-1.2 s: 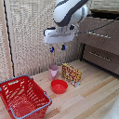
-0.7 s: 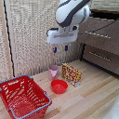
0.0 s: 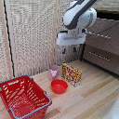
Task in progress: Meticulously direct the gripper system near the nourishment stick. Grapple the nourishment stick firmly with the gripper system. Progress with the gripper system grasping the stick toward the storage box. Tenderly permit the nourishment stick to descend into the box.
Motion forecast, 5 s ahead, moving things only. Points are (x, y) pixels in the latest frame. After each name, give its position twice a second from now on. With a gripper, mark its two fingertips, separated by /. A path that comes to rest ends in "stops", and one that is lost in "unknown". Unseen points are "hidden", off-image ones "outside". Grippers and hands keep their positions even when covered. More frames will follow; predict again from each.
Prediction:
yellow granola bars box: (72, 75) (72, 75) (72, 75) (72, 75) (73, 75) (74, 73) (76, 65) (80, 52) (76, 43) (69, 37) (60, 33)
gripper: (75, 51)/(65, 53) (76, 56)/(67, 58) (75, 62)/(68, 64) (76, 68)/(68, 71) (76, 70)/(70, 72) (74, 71)/(72, 71) (77, 61)/(75, 61) (80, 48)/(78, 49) (80, 36)/(77, 36) (72, 29)/(69, 29) (59, 30)/(56, 29)

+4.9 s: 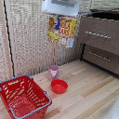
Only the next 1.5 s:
yellow granola bars box: (62, 32) (48, 38) (31, 52) (22, 71)
gripper: (62, 29)/(59, 29) (47, 34)/(44, 34) (31, 46)/(27, 46) (19, 64)/(15, 65)

